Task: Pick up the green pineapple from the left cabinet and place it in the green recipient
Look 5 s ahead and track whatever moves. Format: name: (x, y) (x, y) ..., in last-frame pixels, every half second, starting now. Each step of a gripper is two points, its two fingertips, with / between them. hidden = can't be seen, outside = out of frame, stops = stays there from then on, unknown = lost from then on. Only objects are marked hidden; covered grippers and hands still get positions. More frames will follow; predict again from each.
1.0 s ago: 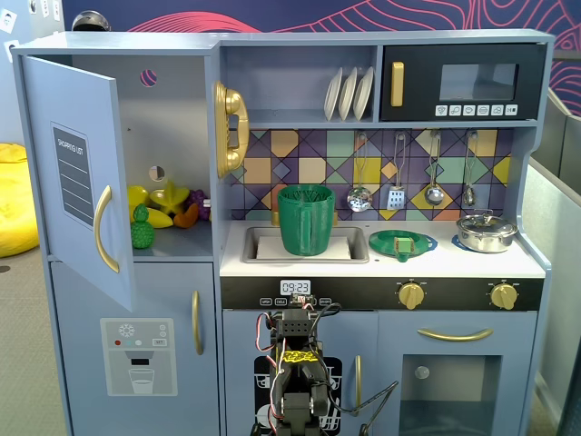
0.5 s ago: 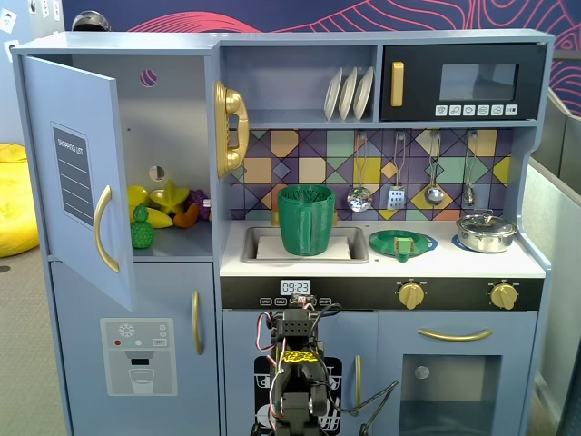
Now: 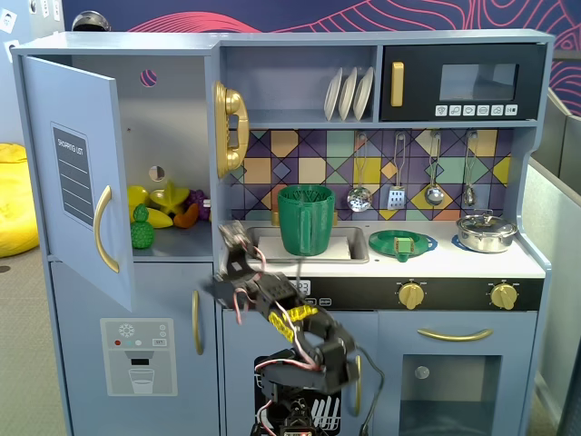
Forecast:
green toy pineapple: (142, 228) (142, 228) (142, 228) (142, 228) (142, 228) (142, 228) (145, 224) (170, 210) (223, 199) hidden hidden
gripper: (215, 270)/(211, 271) (176, 226)/(154, 235) (175, 221)/(153, 230) (173, 215)/(150, 224) (158, 211)/(135, 220) (151, 211)/(129, 220) (143, 208)/(134, 212) (164, 185)/(157, 188) (247, 176)/(239, 178) (310, 155)/(303, 155) (319, 146)/(312, 147)

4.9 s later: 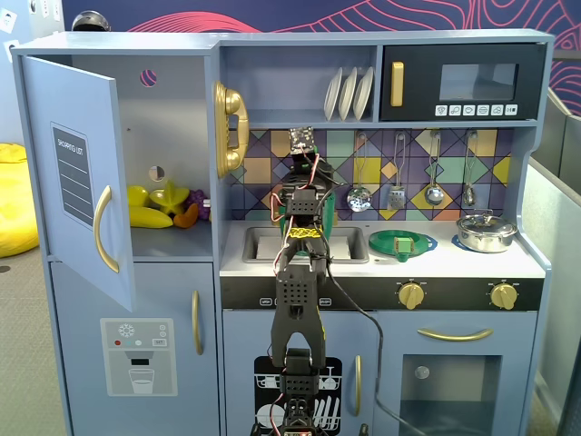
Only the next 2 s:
gripper: (319, 144)/(312, 145) (316, 148)/(294, 149) (314, 147)/(293, 149) (317, 263)/(300, 264) (317, 379)/(301, 379)

